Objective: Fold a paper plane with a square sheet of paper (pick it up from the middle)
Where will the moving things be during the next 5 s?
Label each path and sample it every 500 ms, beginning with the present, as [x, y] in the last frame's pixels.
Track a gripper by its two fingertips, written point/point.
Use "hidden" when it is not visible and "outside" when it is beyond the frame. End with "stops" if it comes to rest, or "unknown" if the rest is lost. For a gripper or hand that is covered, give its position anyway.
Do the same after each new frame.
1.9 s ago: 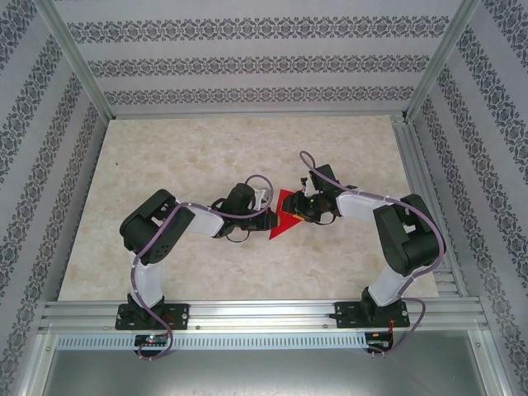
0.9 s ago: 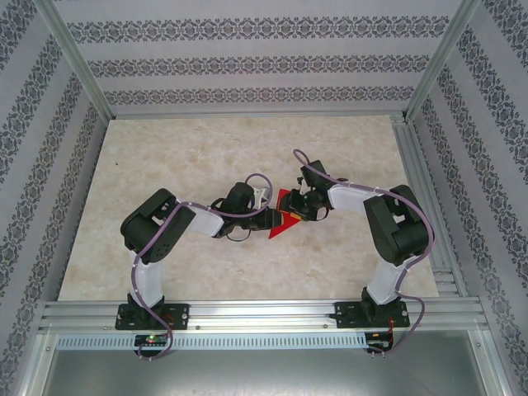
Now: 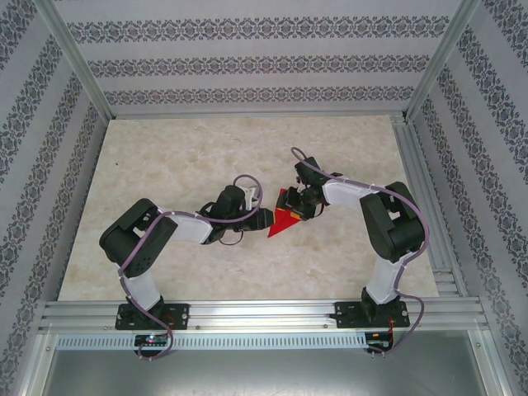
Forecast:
robot's right gripper: [280, 209]/[292, 216] [280, 209]/[292, 216] [280, 210]/[292, 217] [281, 210]/[293, 217] [281, 210]/[293, 217] [283, 212]/[293, 217] [285, 213]/[293, 217] [285, 213]/[293, 217] [285, 213]/[293, 217] [283, 208]/[293, 213] [282, 201]/[284, 201]

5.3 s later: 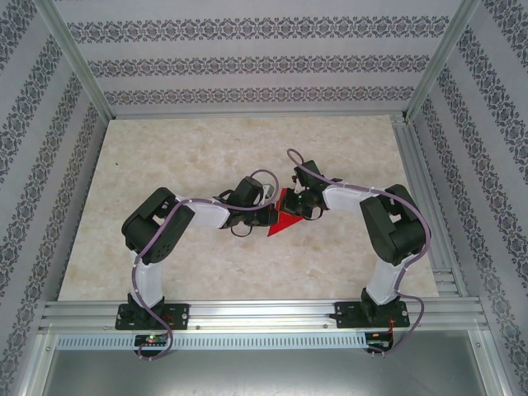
robot's right gripper: [281, 210]/[281, 210] [284, 212]/[284, 212] [285, 204]/[285, 205] [291, 199]/[291, 200] [297, 195]/[297, 195] [305, 187]/[306, 188] [287, 197]/[289, 197] [281, 211]/[283, 211] stops

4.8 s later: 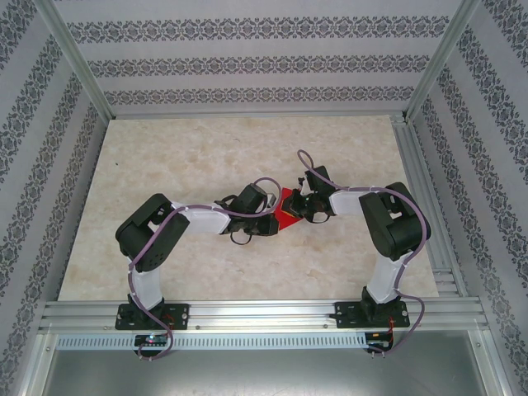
robot's left gripper: [275, 230]/[277, 231] [275, 229]/[278, 229] [277, 225]/[280, 225] [277, 227]/[278, 227] [271, 232]/[272, 232] [268, 238]/[268, 238] [272, 223]/[273, 223] stops
robot's right gripper: [281, 211]/[282, 211] [281, 211]/[282, 211] [281, 211]/[282, 211] [281, 211]/[282, 211] [281, 211]/[281, 211] [281, 211]/[281, 211] [281, 211]/[281, 211] [280, 210]/[282, 211] [274, 212]/[275, 213] [274, 223]/[275, 223] [274, 223]/[275, 223]

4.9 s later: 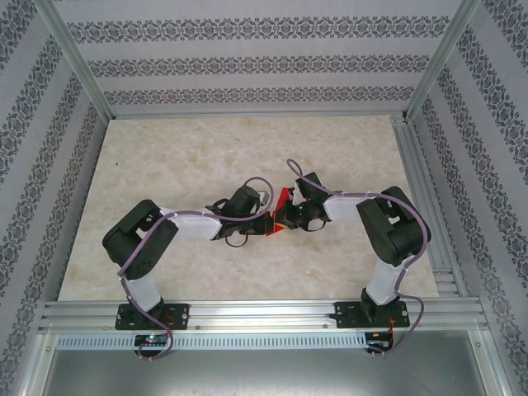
red folded paper: [288, 209] [288, 208] [287, 208] [287, 207] [287, 208] [286, 207] [284, 205] [282, 203] [273, 176] [270, 174] [267, 174]
robot's left gripper: [272, 227]/[273, 227] [270, 232]/[271, 232] [270, 232]/[271, 232] [271, 232]/[271, 232] [270, 233]/[272, 232] [266, 218]/[274, 218] [266, 218]/[274, 217] [252, 218]/[265, 214] [250, 201]/[263, 194] [259, 187]/[263, 185] [260, 186]/[260, 186]
robot's right gripper: [274, 223]/[275, 223] [274, 222]/[275, 223] [276, 219]/[278, 219] [286, 203]/[288, 204] [298, 178]/[305, 182] [290, 199]/[299, 206] [282, 203]/[287, 207] [278, 200]/[278, 200] [269, 175]/[269, 175] [263, 171]/[263, 171] [263, 171]/[263, 171]

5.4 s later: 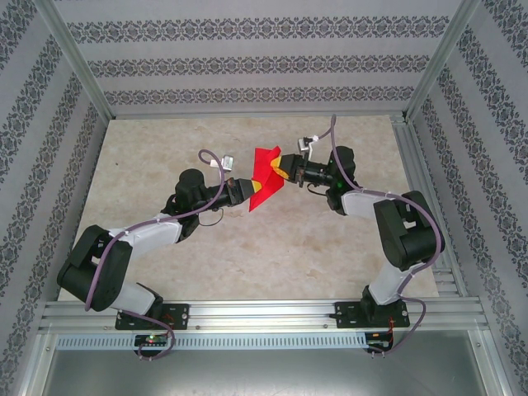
red folded paper: [266, 175] [267, 177] [267, 177] [267, 179] [248, 180] [236, 188] [238, 201] [239, 205] [239, 205] [241, 207] [243, 209]
robot's left gripper: [260, 186]/[260, 186] [261, 188]/[261, 187] [260, 189]/[260, 189] [260, 191]/[260, 191] [244, 192]/[245, 192] [229, 199]/[229, 199] [240, 209]/[249, 214] [223, 204]/[245, 205] [188, 219]/[212, 209] [194, 219]/[216, 208] [202, 219]/[222, 209]
robot's right gripper: [271, 164]/[271, 166] [273, 158]/[273, 158] [278, 153]/[278, 154] [281, 150]/[281, 153] [301, 148]/[308, 156] [321, 171]/[335, 180] [328, 175]/[343, 184] [294, 191]/[309, 195] [229, 210]/[240, 210] [239, 215]/[247, 214] [250, 230]/[258, 224]

